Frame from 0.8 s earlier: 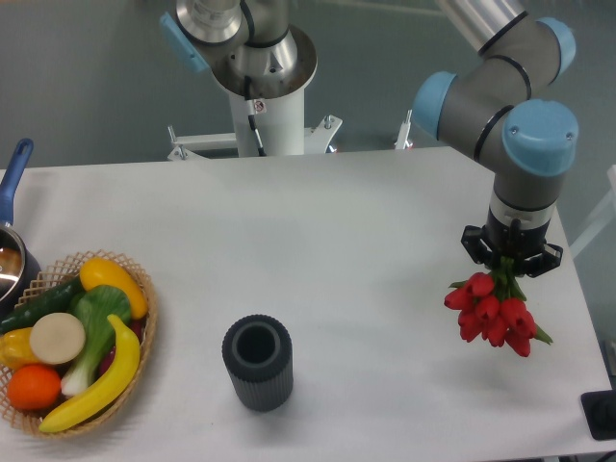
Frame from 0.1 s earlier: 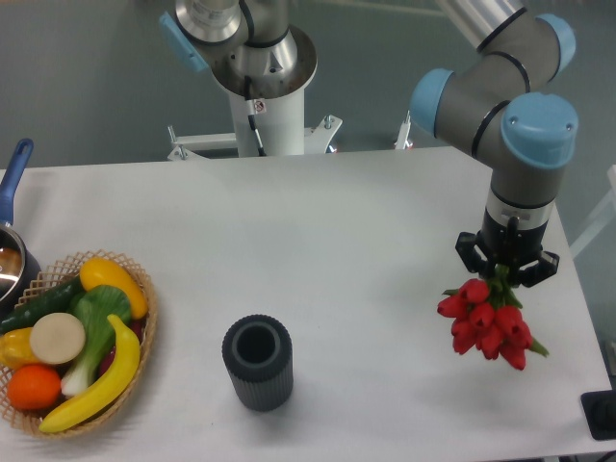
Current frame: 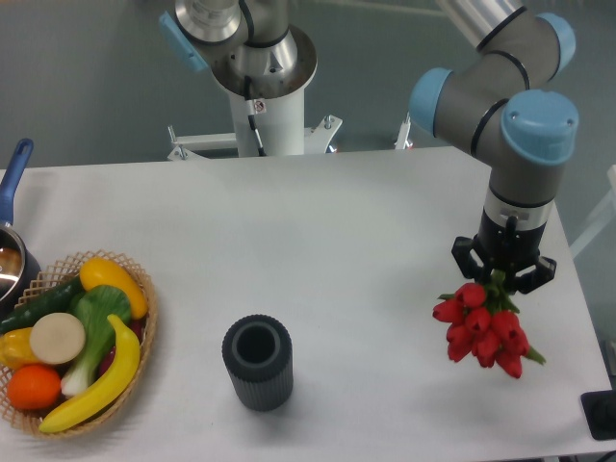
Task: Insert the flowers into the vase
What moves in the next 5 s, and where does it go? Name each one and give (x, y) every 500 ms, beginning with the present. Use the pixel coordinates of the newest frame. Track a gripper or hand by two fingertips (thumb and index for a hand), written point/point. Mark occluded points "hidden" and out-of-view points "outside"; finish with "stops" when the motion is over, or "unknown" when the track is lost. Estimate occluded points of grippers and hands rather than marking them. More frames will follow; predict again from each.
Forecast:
red tulip bouquet: (485, 323) (454, 354) (429, 334) (363, 296) (298, 289) (268, 293) (265, 306) (261, 319) (259, 327) (256, 333) (254, 345)
gripper: (495, 294)/(495, 294) (447, 342)/(447, 342) (412, 343)/(412, 343) (353, 327)/(353, 327) (289, 314)/(287, 312) (243, 323)/(241, 320) (243, 330)/(241, 327) (250, 344)/(247, 341) (254, 350)/(249, 343) (257, 355)/(243, 334) (284, 364)/(245, 311)

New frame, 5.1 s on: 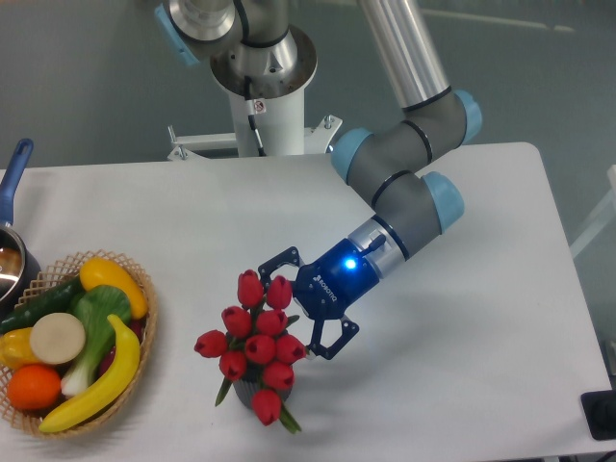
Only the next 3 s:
red tulip bouquet: (254, 348) (254, 348) (254, 348) (254, 348) (253, 348) (238, 332) (190, 290)
dark gray ribbed vase: (259, 363) (259, 363) (259, 363) (259, 363) (259, 362) (249, 349) (209, 315)
human hand: outside outside outside outside (228, 445)/(209, 422) (274, 382)/(220, 346) (235, 345)/(183, 309)
gripper: (285, 363)/(245, 311) (320, 354)/(277, 306) (401, 311)/(348, 274) (476, 281)/(419, 259) (490, 260)/(437, 244) stops

